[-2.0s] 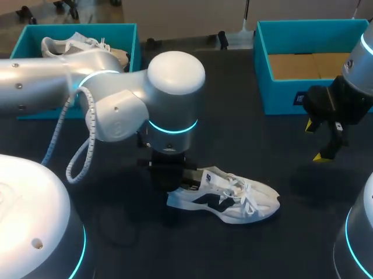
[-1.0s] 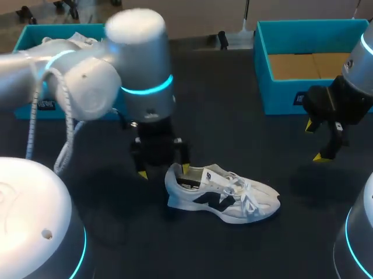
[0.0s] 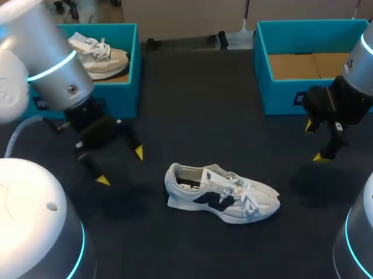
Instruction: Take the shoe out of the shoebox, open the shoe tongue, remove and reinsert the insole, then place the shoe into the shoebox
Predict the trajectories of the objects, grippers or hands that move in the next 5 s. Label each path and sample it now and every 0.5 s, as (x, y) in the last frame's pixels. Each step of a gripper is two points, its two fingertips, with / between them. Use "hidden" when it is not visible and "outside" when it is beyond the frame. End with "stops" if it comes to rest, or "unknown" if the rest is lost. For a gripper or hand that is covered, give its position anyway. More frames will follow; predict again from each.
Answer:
robot's left gripper: (138, 160)/(110, 182) (119, 163)/(98, 191) (117, 168)/(102, 197) (113, 169)/(100, 197) (115, 175)/(108, 202) (121, 177)/(117, 204) (136, 175)/(135, 201) (146, 169)/(143, 195) (162, 168)/(156, 193) (177, 173)/(169, 197) (185, 174)/(176, 199)

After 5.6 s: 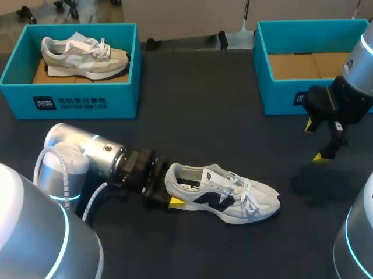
white sneaker with black logo: (220, 195) (218, 190) (217, 186) stops
black insole: (219, 196) (218, 192) (217, 188) stops
robot's right gripper: (317, 161)/(310, 134) (317, 160)/(310, 134) (317, 161)/(310, 134) (317, 161)/(310, 134) (317, 160)/(310, 134) (279, 156)/(290, 130) (263, 154)/(287, 133) (227, 159)/(261, 146) (207, 164)/(240, 150) (197, 168)/(230, 157) (190, 171)/(221, 160)

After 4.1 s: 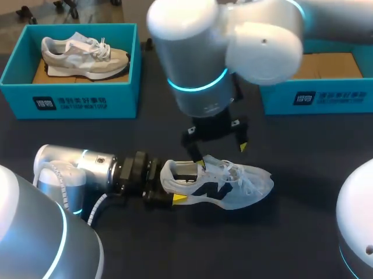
robot's right gripper: (205, 164)/(238, 150) (195, 170)/(228, 159) (190, 172)/(221, 161) (193, 173)/(222, 161) (199, 177)/(228, 166) (208, 176)/(233, 168) (221, 172)/(226, 170) (234, 168)/(235, 167) (249, 168)/(250, 168) (256, 174)/(257, 174) (255, 182)/(268, 181)

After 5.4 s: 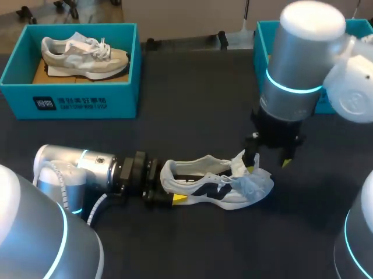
robot's right gripper: (251, 171)/(278, 166) (229, 151)/(244, 140) (207, 150)/(207, 150) (210, 156)/(210, 156) (203, 158)/(203, 158) (182, 165)/(182, 165) (180, 170)/(180, 170) (186, 172)/(186, 172) (190, 172)/(190, 172) (198, 177)/(198, 177) (212, 178)/(212, 178)

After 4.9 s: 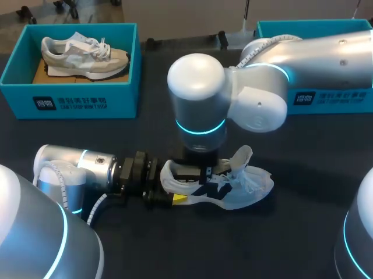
black insole: (216, 186) (216, 186) (216, 186) (216, 186) (216, 184) (216, 181) (215, 179) (214, 178) stops
robot's right gripper: (209, 177)/(209, 177) (214, 183)/(216, 174) (215, 191)/(216, 179) (217, 193)/(217, 189) (216, 190)/(217, 188) (219, 182)/(219, 181) (219, 175)/(219, 174) (221, 174)/(221, 173) (218, 179)/(213, 159) (214, 172)/(210, 160) (212, 168)/(208, 157)

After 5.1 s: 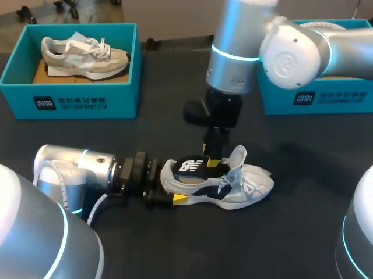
robot's right gripper: (211, 167)/(208, 157) (209, 165)/(206, 158) (210, 165)/(206, 158) (213, 165)/(205, 149) (213, 163)/(204, 147) (210, 153)/(206, 146) (205, 155)/(203, 152) (203, 156)/(203, 154) (203, 159)/(202, 157) (197, 158)/(197, 155) (196, 159)/(198, 158)

